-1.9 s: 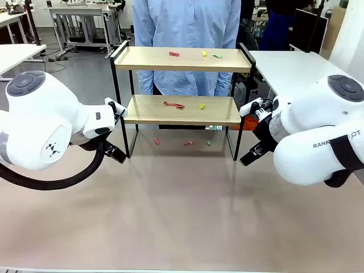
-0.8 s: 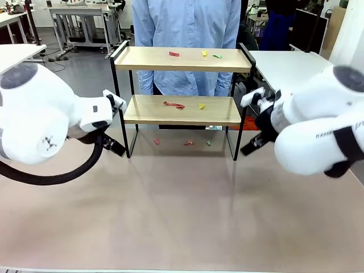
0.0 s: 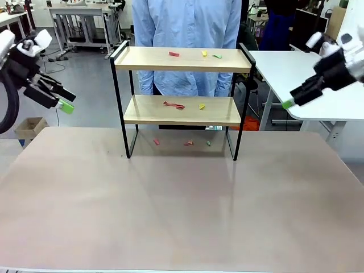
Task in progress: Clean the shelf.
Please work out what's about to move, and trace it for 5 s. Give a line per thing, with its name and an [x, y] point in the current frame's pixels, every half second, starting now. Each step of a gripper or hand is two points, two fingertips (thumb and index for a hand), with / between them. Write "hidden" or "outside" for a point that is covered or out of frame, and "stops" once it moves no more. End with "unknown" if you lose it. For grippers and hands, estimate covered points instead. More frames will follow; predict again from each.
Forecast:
robot's left gripper: [73, 112]/[75, 99] [70, 116]/[76, 103] [70, 112]/[75, 100] [65, 115]/[73, 107] [62, 117]/[72, 105] [67, 117]/[73, 104] [67, 114]/[72, 100] stops
robot's right gripper: [290, 96]/[281, 106] [295, 108]/[293, 120] [295, 105]/[293, 117] [290, 102]/[291, 111] [294, 102]/[298, 110] [293, 102]/[296, 110] [297, 97]/[299, 105] stops

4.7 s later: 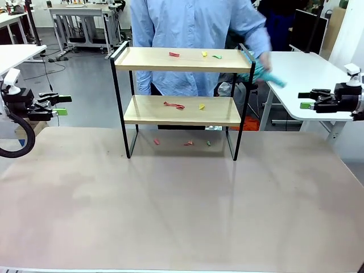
teal microfiber duster: [259, 71] [266, 64] [273, 57] [273, 55] [271, 54] [268, 52] stops
hand on the right: [264, 67]/[268, 72] [272, 61]/[272, 72] [281, 55]/[276, 72] [282, 54]/[275, 71] [281, 53]/[273, 71] [278, 52]/[271, 70] stops
robot's right gripper: [297, 97]/[300, 105] [297, 97]/[300, 105] [297, 97]/[300, 105] [300, 96]/[301, 104] [332, 55]/[327, 59] [336, 40]/[318, 45] [343, 40]/[326, 45] [329, 34]/[309, 41] [304, 54]/[282, 58] [297, 67]/[277, 70] [287, 71]/[285, 72]

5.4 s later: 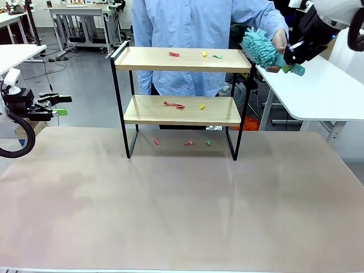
teal microfiber duster: [266, 51] [268, 54] [268, 55] [267, 56] [279, 68] [321, 97] [333, 134] [310, 157] [287, 167] [283, 168] [283, 168]
hand on the right: [277, 51]/[269, 69] [281, 50]/[277, 68] outside outside outside outside outside outside outside outside outside
robot's right gripper: [289, 72]/[283, 72] [293, 72]/[289, 72] [293, 72]/[290, 72] [293, 73]/[290, 73] [303, 78]/[300, 78] outside outside outside [345, 144]/[347, 146] [347, 142]/[349, 145] [347, 143]/[349, 145]

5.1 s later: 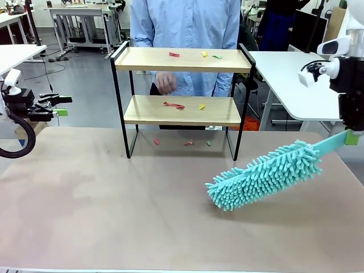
teal microfiber duster: [283, 168] [283, 168] [283, 168] [283, 168] [265, 154] [224, 124] [190, 104] [181, 102] [174, 105] [161, 105] [151, 105]
robot's right gripper: [347, 143]/[349, 145] [347, 143]/[350, 145] [347, 143]/[350, 145] [347, 143]/[350, 145] [338, 140]/[340, 142] [278, 121]/[276, 122] [219, 117]/[215, 118] [212, 117]/[208, 118] [192, 124]/[188, 125] [164, 120]/[160, 120] [148, 120]/[144, 119]

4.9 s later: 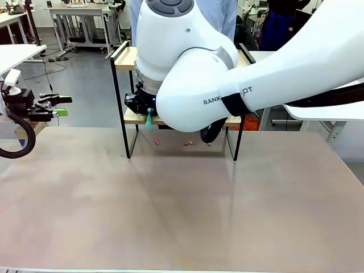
teal microfiber duster: [151, 105] [147, 107] [156, 108] [168, 107] [187, 108] [214, 108] [237, 106] [230, 107] [206, 113] [216, 145] [267, 179]
robot's right gripper: [151, 120]/[147, 120] [145, 122]/[141, 122] [143, 129]/[139, 128] [154, 127]/[150, 125] [185, 128]/[181, 127] [217, 131]/[213, 130] [242, 125]/[237, 124] [239, 127]/[234, 126] [228, 127]/[224, 126] [262, 148]/[260, 149] [334, 173]/[332, 175]

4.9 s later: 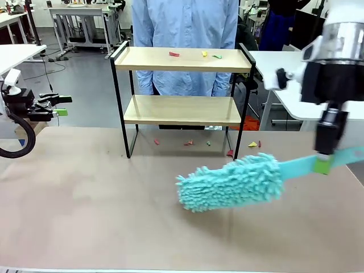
teal microfiber duster: [259, 178] [299, 184] [299, 187] [299, 187] [299, 187] [299, 187] [299, 187] [299, 187] [285, 150] [271, 112] [202, 62]
hand on the right: outside outside outside outside [208, 51]/[212, 56] [208, 50]/[211, 55] [207, 49]/[210, 52] [206, 48]/[210, 50] [212, 26]/[212, 29] [217, 4]/[215, 7] outside
robot's right gripper: [317, 170]/[315, 172] outside outside outside outside outside outside outside outside outside [290, 49]/[284, 45]

